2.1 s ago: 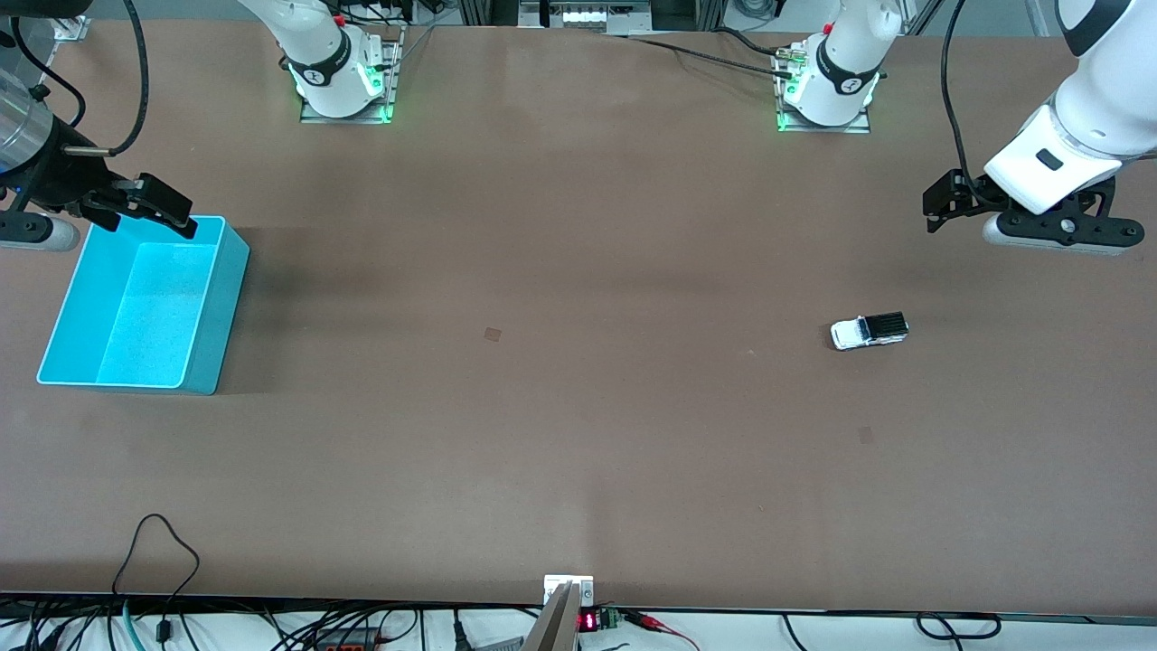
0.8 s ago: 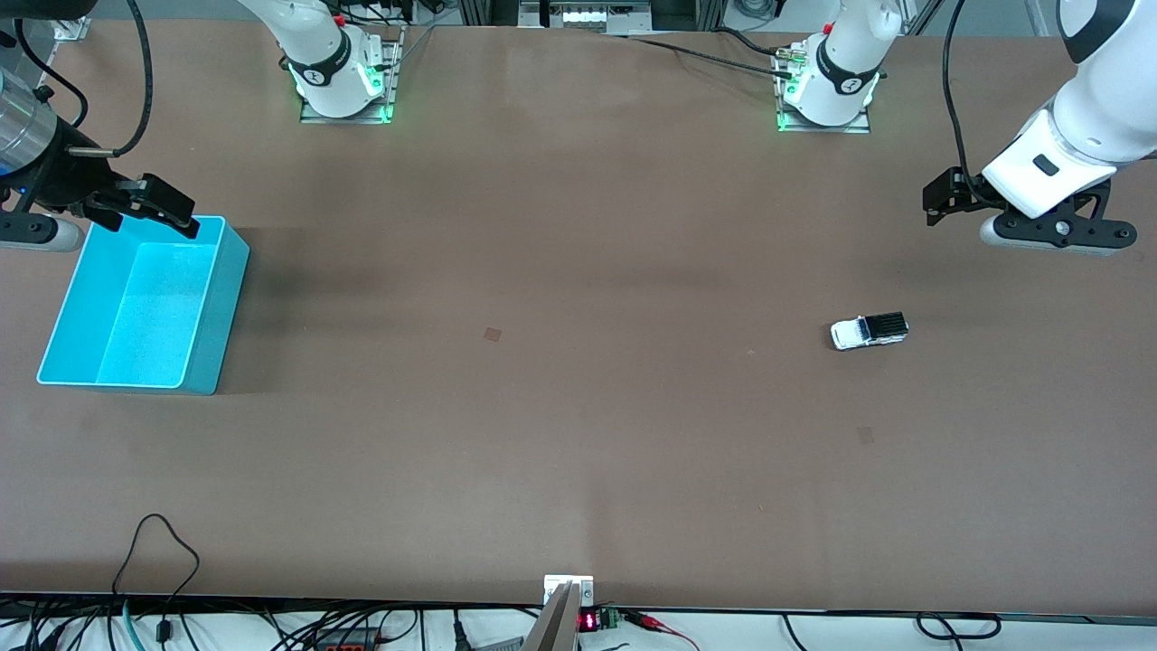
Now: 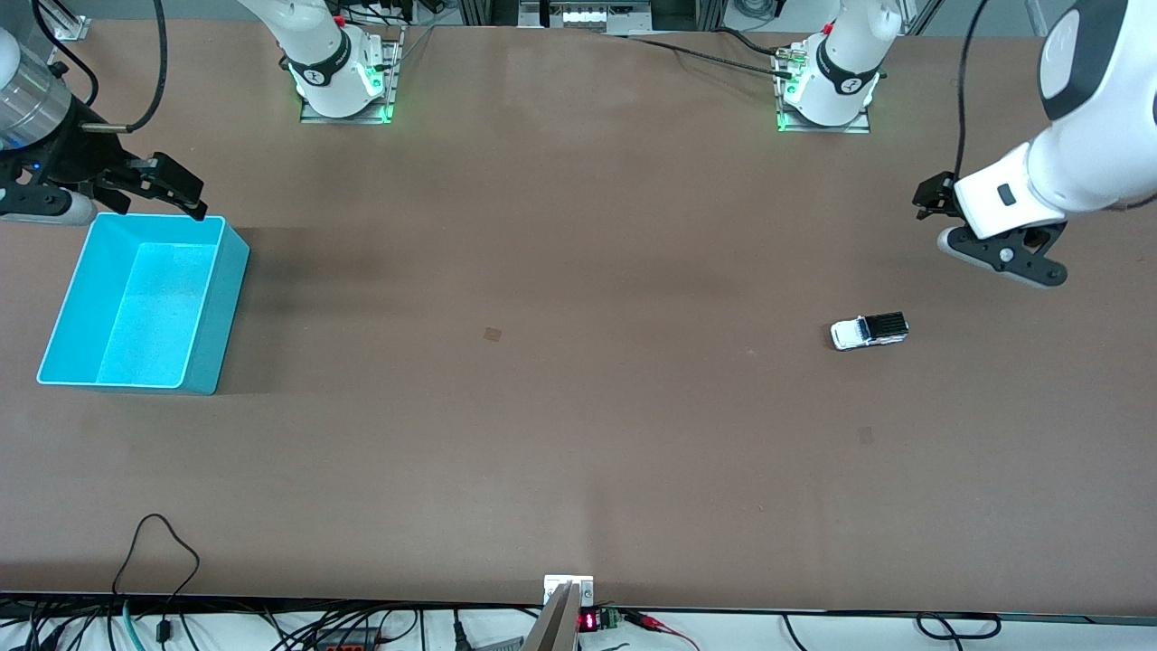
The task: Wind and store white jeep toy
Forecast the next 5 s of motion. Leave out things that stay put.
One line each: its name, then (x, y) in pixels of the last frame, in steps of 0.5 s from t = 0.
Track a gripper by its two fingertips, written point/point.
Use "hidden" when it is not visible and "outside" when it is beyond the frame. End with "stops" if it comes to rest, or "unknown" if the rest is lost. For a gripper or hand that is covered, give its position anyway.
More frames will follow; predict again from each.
white jeep toy: (870, 331) (870, 331) (870, 331) (870, 331) (870, 331) (870, 334) (870, 335) (870, 336) (885, 336) (930, 337) (952, 338)
robot's left gripper: (923, 213)/(986, 237) (933, 234)/(977, 277) (909, 279)/(935, 325) (871, 299)/(892, 343) (866, 311)/(880, 353) (864, 325)/(871, 347) (863, 324)/(869, 347) (864, 324)/(869, 347) (869, 324)/(873, 348) (927, 326)/(931, 350) (947, 327)/(952, 351)

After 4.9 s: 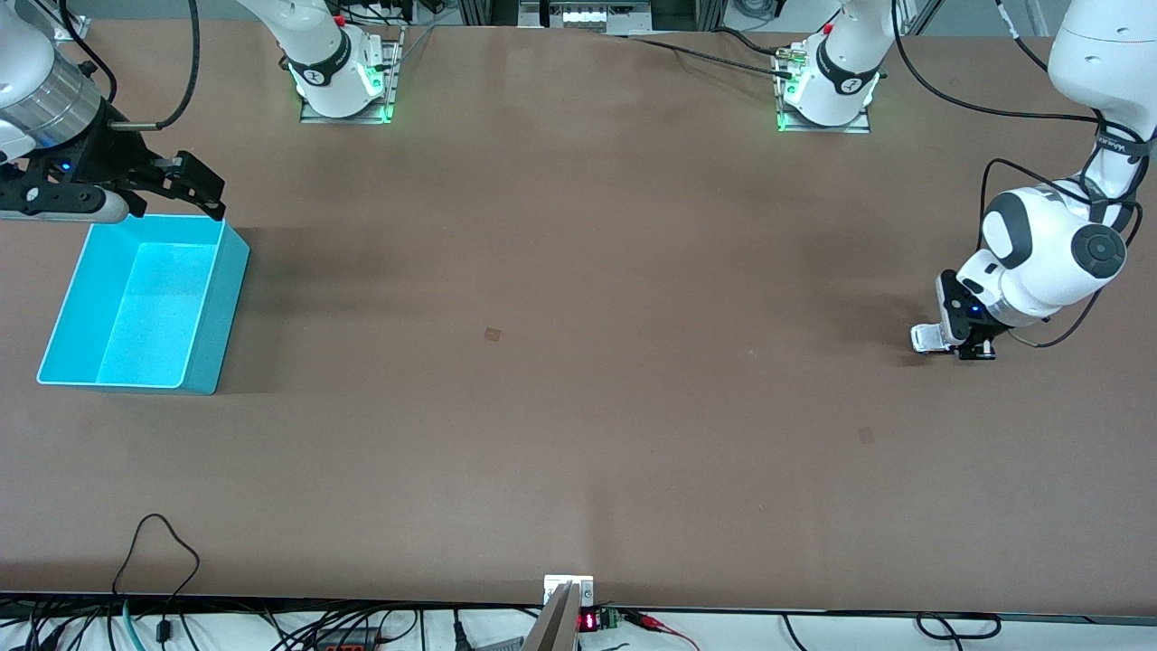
white jeep toy: (951, 338) (955, 338) (949, 337) (919, 336) (862, 335) (785, 334) (705, 333) (627, 332) (556, 331) (511, 331) (499, 331)
robot's left gripper: (944, 327)/(949, 350) (949, 328)/(954, 351) (944, 321)/(950, 359) (971, 314)/(977, 362) (970, 295)/(981, 348) (943, 271)/(969, 324) (920, 251)/(971, 293) (932, 239)/(1004, 253) (954, 247)/(1026, 251) (929, 223)/(1002, 230) (930, 223)/(1003, 230)
robot's right gripper: (146, 212)/(218, 215) (152, 212)/(224, 214) (152, 212)/(224, 214) (152, 212)/(224, 214) (152, 212)/(224, 214) (152, 212)/(224, 214) (152, 212)/(224, 214) (152, 212)/(224, 214) (152, 212)/(224, 214) (153, 213)/(225, 216) (232, 230)/(300, 225)

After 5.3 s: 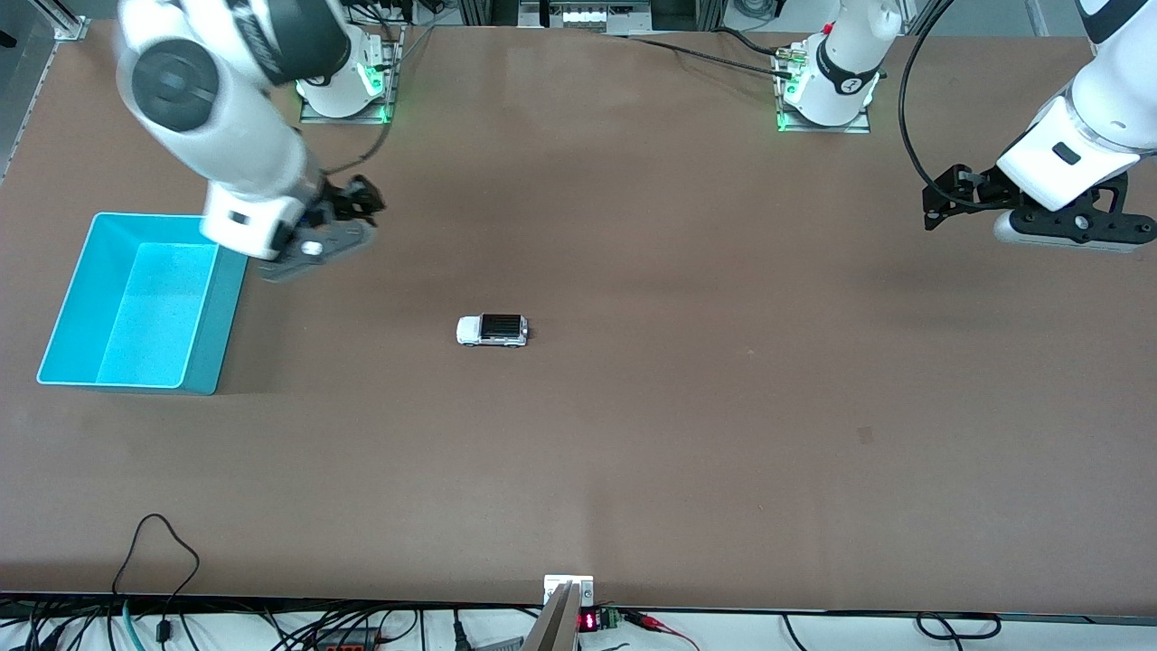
white jeep toy: (492, 331) (492, 331) (492, 331) (492, 331) (492, 331) (485, 334) (398, 349) (282, 338) (199, 313) (158, 293) (165, 282)
robot's right gripper: (310, 248)/(369, 223) (420, 305)/(453, 261) (476, 338)/(494, 293) (484, 346)/(498, 303) (492, 343)/(502, 306) (486, 344)/(494, 320) (383, 360)/(402, 337) (268, 347)/(295, 333) (163, 318)/(192, 312) (118, 299)/(148, 298) (141, 283)/(168, 284)

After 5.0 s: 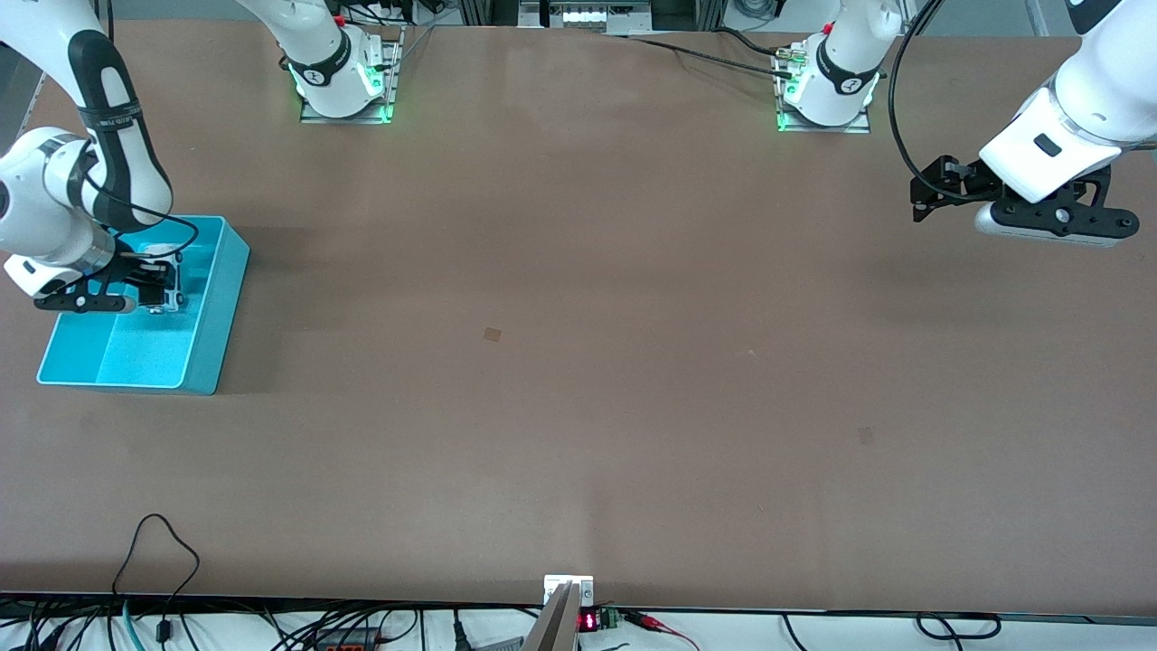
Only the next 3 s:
robot's right gripper: (141, 283)/(168, 284) (147, 279)/(174, 280) (141, 283)/(182, 285) (109, 296)/(166, 293) (91, 294)/(154, 288) (105, 260)/(173, 257) (112, 232)/(182, 229)

